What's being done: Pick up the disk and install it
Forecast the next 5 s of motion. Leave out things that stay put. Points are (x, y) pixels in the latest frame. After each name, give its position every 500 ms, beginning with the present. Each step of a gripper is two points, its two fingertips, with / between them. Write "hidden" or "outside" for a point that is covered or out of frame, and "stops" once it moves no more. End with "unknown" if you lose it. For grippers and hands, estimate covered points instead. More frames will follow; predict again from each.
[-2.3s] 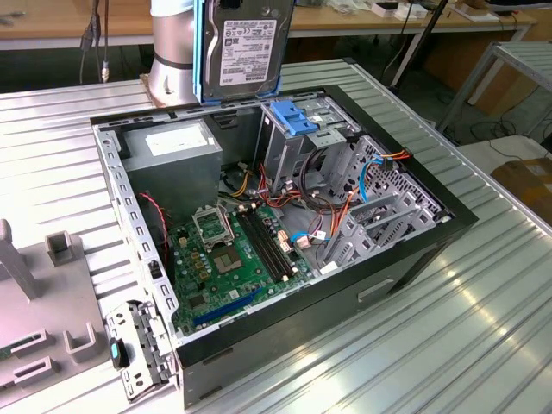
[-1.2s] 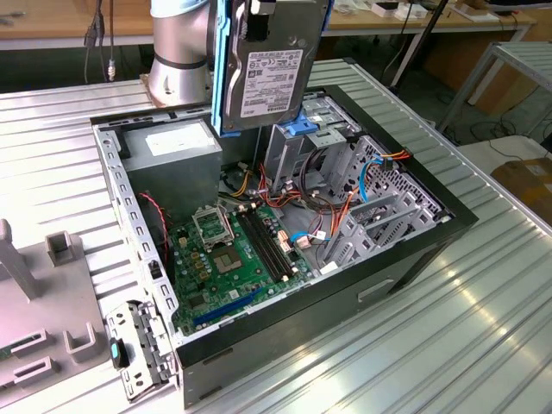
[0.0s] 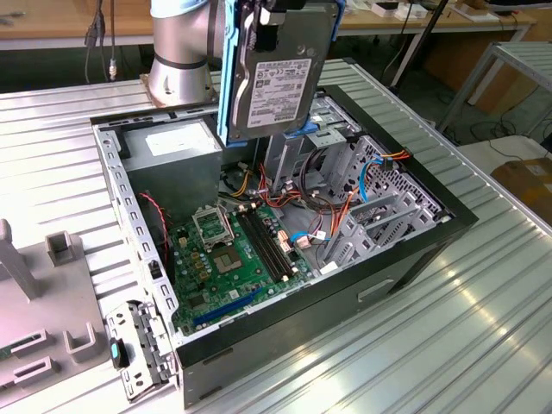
hard disk in blue caddy: (278, 73) (290, 81) (303, 89) (315, 96) (328, 104) (343, 111) (367, 121) (383, 126) (397, 130) (405, 134) (409, 138)
gripper: (256, 37)/(269, 51) (268, 51)/(282, 66) (284, 53)/(298, 68) (295, 59)/(310, 75) (304, 70)/(319, 86) (326, 74)/(342, 90) (348, 85)/(365, 101) (365, 100)/(382, 117) (385, 100)/(403, 116) (394, 104)/(411, 120) (399, 110)/(416, 125)

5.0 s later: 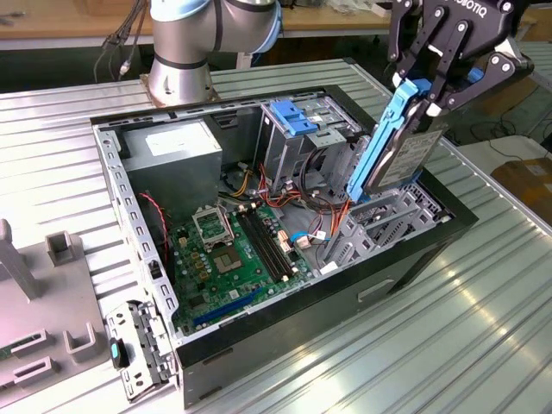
hard disk in blue caddy: (409, 138) (411, 143) (412, 150) (411, 157) (409, 164) (407, 169) (406, 174) (404, 179) (401, 186) (398, 193) (397, 194)
gripper: (399, 110)/(416, 125) (404, 119)/(420, 134) (404, 126)/(421, 141) (403, 136)/(418, 151) (402, 140)/(417, 155) (401, 143)/(417, 158) (401, 149)/(416, 165) (399, 155)/(414, 171) (396, 163)/(411, 178) (393, 168)/(407, 184) (393, 169)/(407, 184)

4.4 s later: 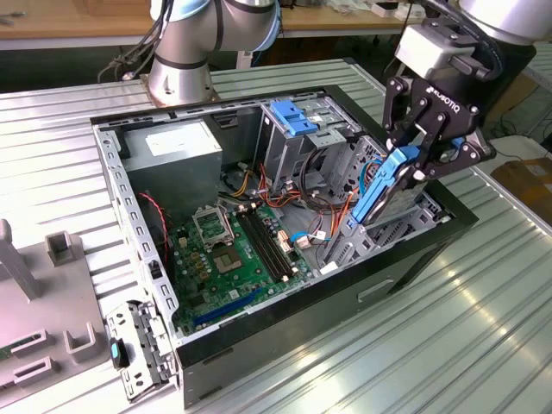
hard disk in blue caddy: (398, 192) (397, 194) (394, 199) (387, 208) (380, 217) (373, 226) (367, 233) stops
gripper: (393, 168)/(407, 184) (393, 169)/(407, 184) (393, 171)/(407, 186) (393, 171)/(407, 186) (392, 172)/(406, 188) (402, 179)/(403, 180) (410, 178)/(410, 179) stops

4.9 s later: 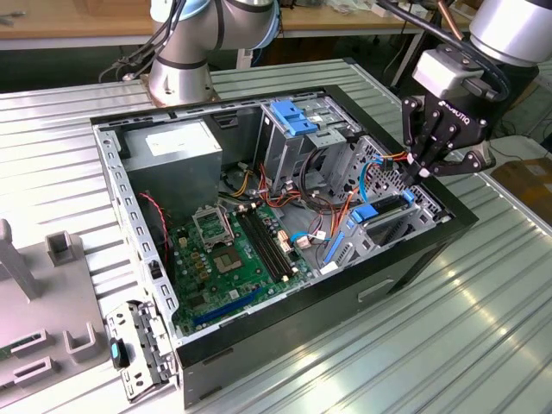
gripper: (413, 179)/(413, 180) (412, 179)/(413, 180) (412, 179)/(413, 180) (413, 178)/(414, 179) (423, 169)/(424, 169) (421, 157)/(422, 158) (419, 156)/(420, 157) (417, 158)/(419, 159) (412, 156)/(423, 162) (412, 154)/(427, 162) (412, 153)/(427, 161)

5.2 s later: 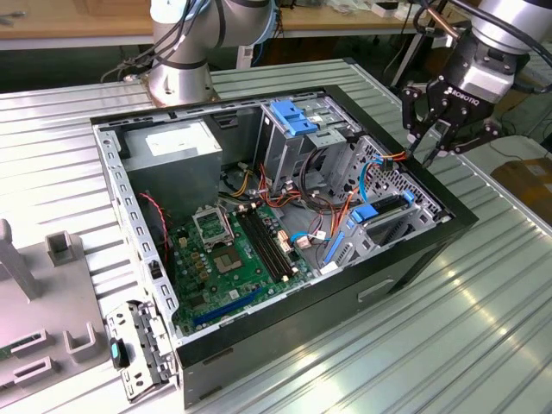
gripper: (412, 153)/(427, 160) (411, 152)/(427, 159) (409, 151)/(425, 157) (408, 150)/(423, 156) (406, 151)/(421, 155) (405, 152)/(420, 155) (404, 153)/(419, 154) stops

